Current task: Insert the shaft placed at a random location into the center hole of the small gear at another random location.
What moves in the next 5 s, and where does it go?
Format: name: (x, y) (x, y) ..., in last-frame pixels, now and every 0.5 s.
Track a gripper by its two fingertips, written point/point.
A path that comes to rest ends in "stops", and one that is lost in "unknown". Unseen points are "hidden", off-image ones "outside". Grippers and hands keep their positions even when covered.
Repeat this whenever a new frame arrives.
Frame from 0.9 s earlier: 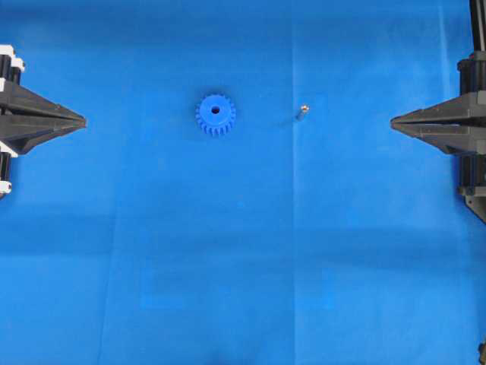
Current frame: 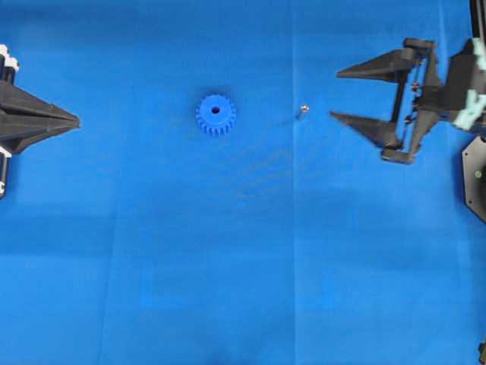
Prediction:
small metal shaft: (303, 112) (303, 112) (303, 112) (303, 112) (303, 112) (311, 99) (307, 98) (259, 93) (220, 93) (215, 98) (214, 100)
robot's right gripper: (333, 118)/(342, 73) (306, 123)/(318, 84) (299, 125)/(312, 90) (302, 116)/(307, 104) (303, 112)/(305, 108) (310, 102)/(312, 97) (308, 101)/(310, 96) (254, 95)/(255, 90) (212, 96)/(213, 90) (210, 101)/(212, 96) (210, 103)/(212, 98)

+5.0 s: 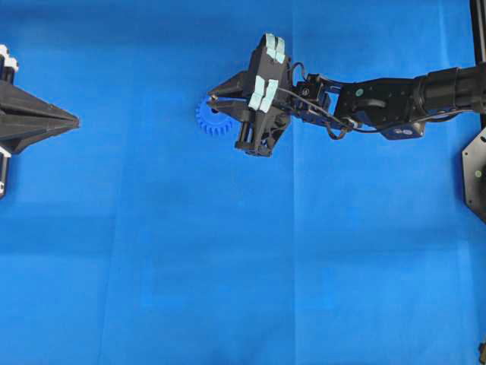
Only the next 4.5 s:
robot's right gripper: (210, 103)/(212, 99) (208, 95)/(210, 90) (207, 96)/(209, 91) (208, 103)/(210, 99) (206, 95)/(208, 90) (206, 104)/(208, 99) (211, 111)/(213, 107) (212, 113)/(214, 108) (209, 127)/(223, 91) (206, 112)/(220, 72)

